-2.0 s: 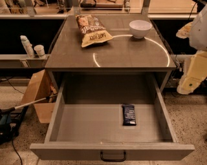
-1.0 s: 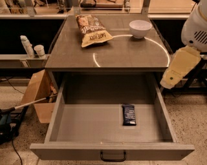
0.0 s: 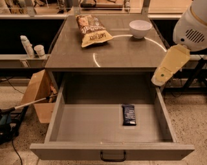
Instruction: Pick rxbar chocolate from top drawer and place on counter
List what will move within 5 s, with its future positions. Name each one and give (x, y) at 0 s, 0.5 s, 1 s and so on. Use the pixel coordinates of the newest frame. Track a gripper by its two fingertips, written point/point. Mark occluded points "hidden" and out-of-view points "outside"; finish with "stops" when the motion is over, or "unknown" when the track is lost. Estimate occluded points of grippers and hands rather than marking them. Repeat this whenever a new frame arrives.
yellow two-finger gripper: (156, 83)/(186, 36) (145, 83)/(182, 39) (138, 82)/(180, 44) (134, 80)/(177, 49) (130, 79)/(175, 55) (126, 82)/(171, 61) (124, 84)/(169, 65) (124, 85)/(168, 68) (131, 84)/(169, 72) (133, 86)/(166, 76) (134, 89)/(165, 82)

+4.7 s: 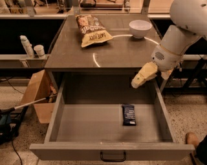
yellow two-finger gripper: (134, 86)/(165, 78) (132, 91)/(165, 83) (129, 97)/(164, 88) (126, 102)/(162, 91) (123, 105)/(159, 93) (119, 106)/(154, 98) (115, 109)/(147, 102) (114, 112)/(145, 104) (112, 110)/(146, 106) (111, 107)/(147, 110) (110, 105)/(146, 114)

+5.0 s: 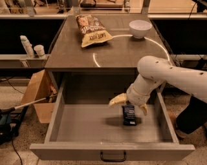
yellow two-finger gripper: (110, 105)/(146, 114) (109, 105)/(145, 116) (110, 105)/(145, 118) (111, 106)/(145, 123) (112, 106)/(146, 124) (111, 107)/(145, 124) (109, 110)/(144, 123) (110, 110)/(143, 123) (114, 112)/(139, 122) (117, 114)/(135, 121) (118, 113)/(133, 119)

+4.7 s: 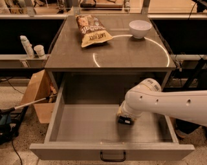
dark wrapped snack bar: (125, 114) (125, 113) (125, 112) (126, 106) (128, 101) (132, 93) (136, 85) (137, 79) (137, 74) (136, 70) (134, 65)
yellow two-finger gripper: (118, 114)/(134, 120) (119, 113)/(133, 118) (119, 112)/(133, 117) (121, 105)/(133, 111) (124, 98)/(134, 105) (129, 89)/(138, 97) (133, 82)/(142, 89) (134, 76)/(143, 84) (134, 71)/(144, 79) (132, 67)/(142, 75) (130, 62)/(140, 71)

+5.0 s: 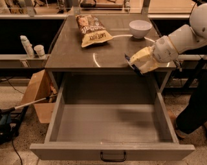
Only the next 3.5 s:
dark wrapped snack bar: (134, 65) (130, 62) (125, 58) (123, 56) (121, 55) (120, 55) (120, 55) (119, 58)
yellow two-finger gripper: (130, 62)/(140, 71) (126, 58)/(136, 66) (122, 53)/(132, 62) (119, 53)/(129, 61) (116, 52)/(127, 60) (115, 52)/(126, 59) (115, 52)/(126, 59) (112, 42)/(131, 60)

